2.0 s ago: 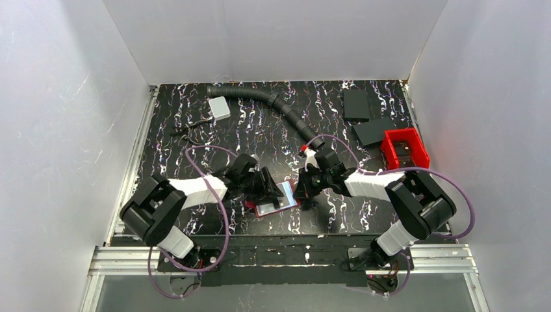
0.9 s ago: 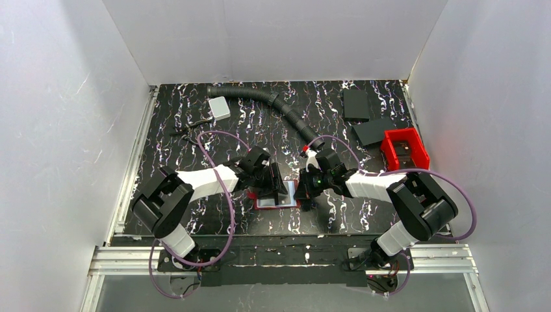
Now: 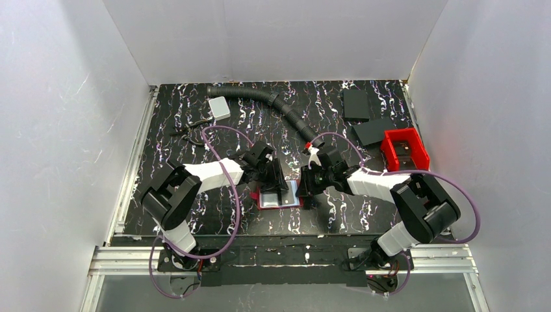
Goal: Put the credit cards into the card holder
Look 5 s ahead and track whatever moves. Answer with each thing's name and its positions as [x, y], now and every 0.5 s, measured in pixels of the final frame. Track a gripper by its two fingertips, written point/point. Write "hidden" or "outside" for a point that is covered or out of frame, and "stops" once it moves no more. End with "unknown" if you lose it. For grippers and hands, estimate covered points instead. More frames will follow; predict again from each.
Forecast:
robot's left gripper: [278, 191]/[288, 188] [282, 190]/[292, 187] [280, 192]/[291, 188] [282, 192]/[294, 188] [279, 192]/[289, 189] [287, 196]/[296, 193] [279, 195]/[291, 191] [289, 202]/[301, 198] [276, 199]/[289, 195] [276, 200]/[284, 199] [272, 208]/[278, 207]

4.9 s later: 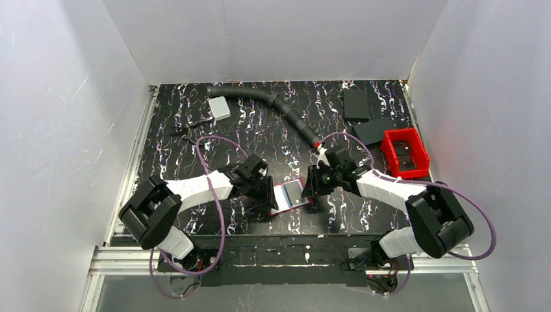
robot's right gripper: [302, 195]/[307, 194] [300, 194]/[305, 193] [299, 195]/[305, 194] [296, 193]/[301, 193] [300, 195]/[306, 195] [297, 196]/[303, 195] [294, 195]/[300, 194] [290, 198]/[294, 197] [283, 192]/[287, 192] [288, 196]/[295, 195] [289, 196]/[296, 195]

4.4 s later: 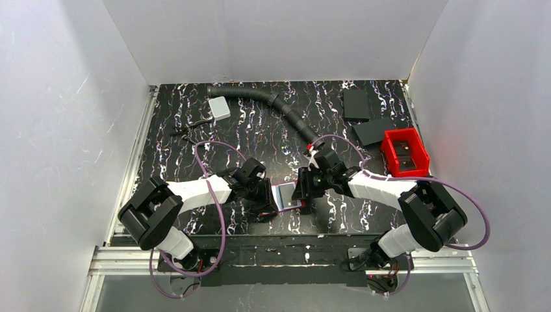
dark credit card: [288, 195] [288, 195] [288, 195] [288, 195] [288, 195] [287, 194] [283, 195] [278, 194] [276, 194] [275, 194] [271, 196]
robot's left gripper: [272, 210]/[277, 209] [272, 210]/[277, 209] [272, 210]/[277, 209] [273, 210]/[277, 209] [273, 210]/[277, 209] [273, 210]/[277, 209] [273, 210]/[277, 209] [273, 211]/[277, 209] [273, 211]/[277, 209] [263, 205]/[272, 203] [253, 210]/[256, 209]
robot's right gripper: [292, 197]/[300, 197] [288, 195]/[294, 194] [291, 198]/[299, 198] [288, 198]/[295, 197] [291, 198]/[298, 198] [289, 198]/[296, 198] [286, 199]/[290, 199] [279, 197]/[284, 197] [280, 198]/[282, 198] [282, 198]/[282, 198] [278, 200]/[278, 200]

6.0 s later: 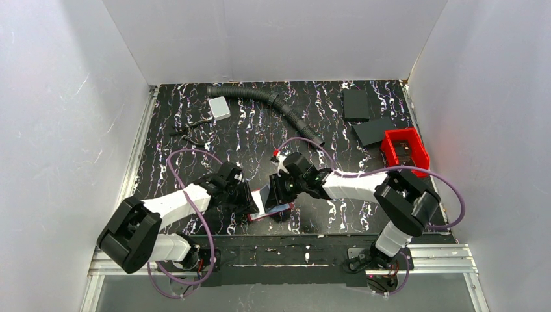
robot's left gripper: [255, 211]/[258, 210] [254, 212]/[256, 211] [242, 213]/[246, 211] [247, 202]/[261, 197] [260, 191]/[275, 186] [264, 192]/[280, 188] stops
robot's right gripper: [265, 205]/[270, 204] [256, 209]/[264, 207] [254, 208]/[263, 205] [309, 150]/[326, 151] [393, 126]/[408, 142] [398, 133]/[409, 150] [397, 141]/[405, 157] [397, 142]/[404, 156] stops

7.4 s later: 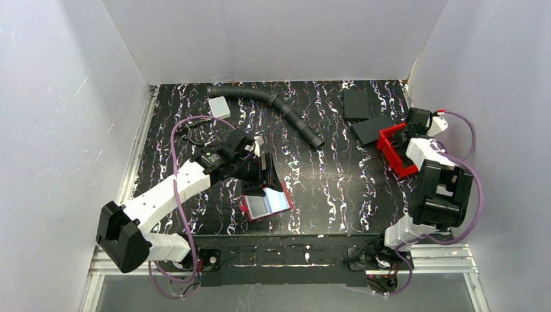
red plastic bin: [402, 150] [400, 151] [399, 152] [392, 157] [386, 160] [379, 165] [372, 171] [368, 175] stops
robot's right gripper: [401, 139]/[401, 139] [401, 140]/[401, 140] [396, 145]/[396, 145] [377, 151]/[377, 151] [376, 156]/[376, 156] [372, 156]/[385, 166] [355, 164]/[366, 177] [363, 161]/[374, 172] [361, 165]/[367, 170] [360, 162]/[365, 167] [360, 159]/[369, 168]

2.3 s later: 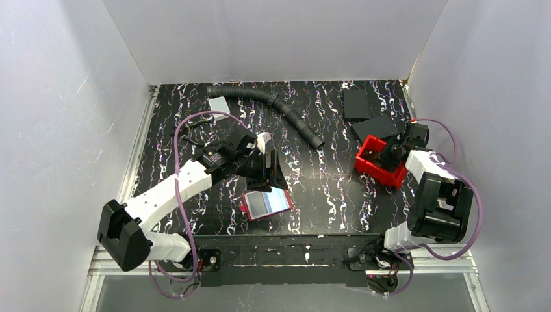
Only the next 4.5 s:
red plastic bin: [382, 162] [375, 168] [368, 174] stops
robot's right gripper: [375, 157]/[377, 158] [368, 159]/[382, 169] [362, 165]/[372, 176] [360, 164]/[368, 170] [361, 164]/[367, 170] [359, 160]/[364, 165] [360, 159]/[369, 168] stops

